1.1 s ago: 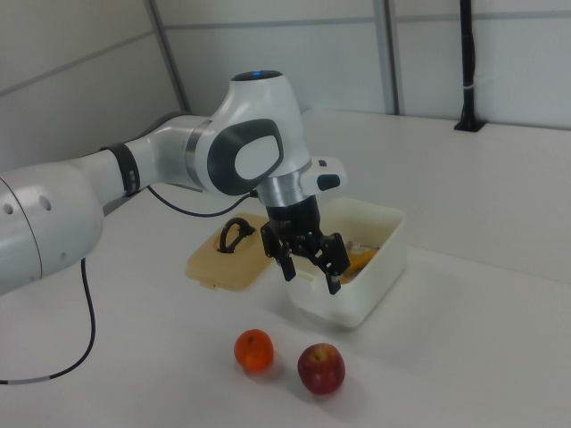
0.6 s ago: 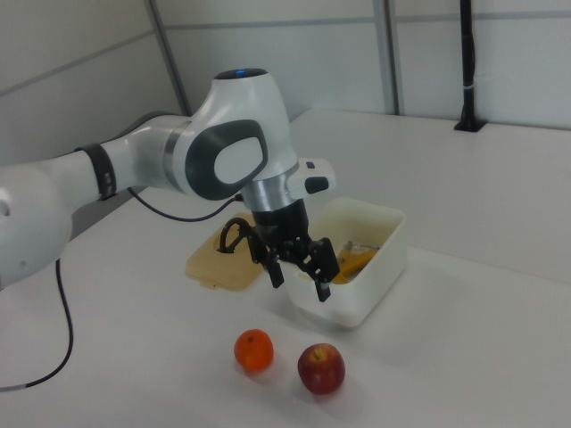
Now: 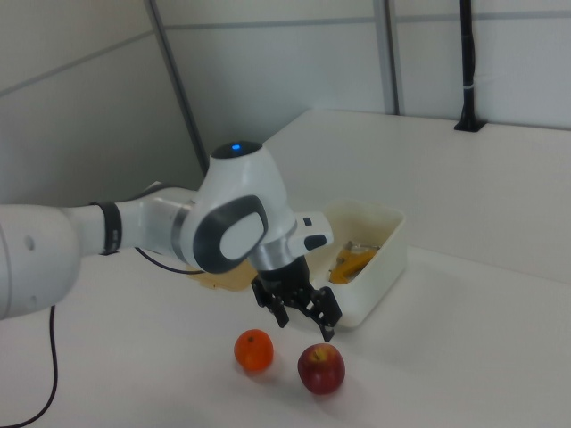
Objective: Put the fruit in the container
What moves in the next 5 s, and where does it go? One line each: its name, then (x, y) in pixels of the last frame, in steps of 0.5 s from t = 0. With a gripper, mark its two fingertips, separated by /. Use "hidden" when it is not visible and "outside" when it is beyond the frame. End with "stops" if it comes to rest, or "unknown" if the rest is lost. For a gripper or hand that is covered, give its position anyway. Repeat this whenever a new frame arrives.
red apple: (321, 368) (318, 364) (315, 359) (316, 331) (323, 270) (333, 267) (339, 284) stops
orange: (254, 350) (254, 350) (254, 350) (254, 350) (254, 350) (254, 350) (254, 351) (254, 351) (254, 343) (257, 306) (264, 278)
gripper: (329, 338)/(287, 325) (342, 365)/(300, 355) (342, 377)/(304, 370) (329, 316)/(291, 305) (345, 246)/(312, 233) (330, 262)/(295, 247) (286, 307)/(249, 295) (262, 341)/(224, 333) (273, 358)/(235, 354) (273, 347)/(242, 344) (285, 270)/(255, 263)

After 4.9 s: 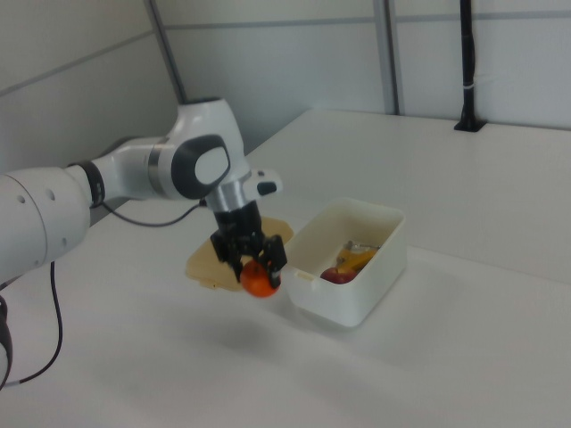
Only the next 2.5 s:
orange: (260, 277) (281, 279) (302, 280) stops
gripper: (275, 288)/(245, 282) (322, 247)/(294, 237) (327, 268)/(293, 255) (316, 284)/(279, 272) (316, 288)/(280, 275) (316, 289)/(279, 276)

